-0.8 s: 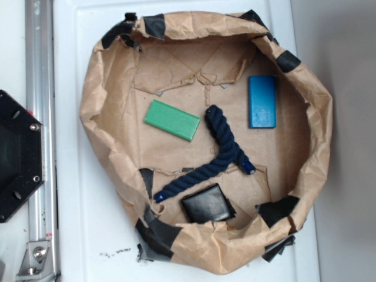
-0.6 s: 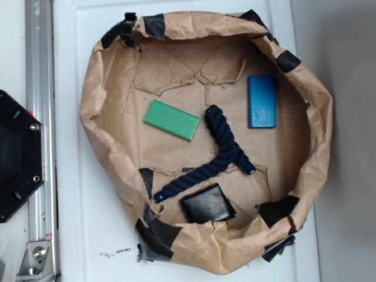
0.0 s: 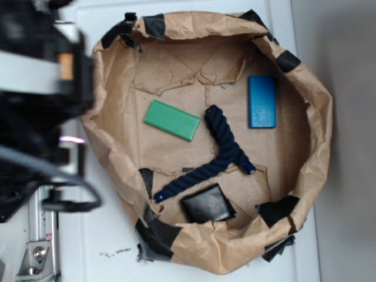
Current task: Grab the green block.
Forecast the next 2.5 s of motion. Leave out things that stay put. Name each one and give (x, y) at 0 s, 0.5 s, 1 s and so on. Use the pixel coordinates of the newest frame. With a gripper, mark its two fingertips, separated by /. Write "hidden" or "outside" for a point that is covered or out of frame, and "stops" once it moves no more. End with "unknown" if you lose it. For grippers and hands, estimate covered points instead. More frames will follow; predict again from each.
green block: (172, 120) (172, 120) (172, 120) (170, 120) (167, 118) (165, 117)
robot gripper: (73, 159)/(70, 41) (152, 153)/(173, 62) (153, 155)/(179, 83) (163, 155)/(189, 91) (177, 152)/(201, 90) (189, 150)/(210, 89)

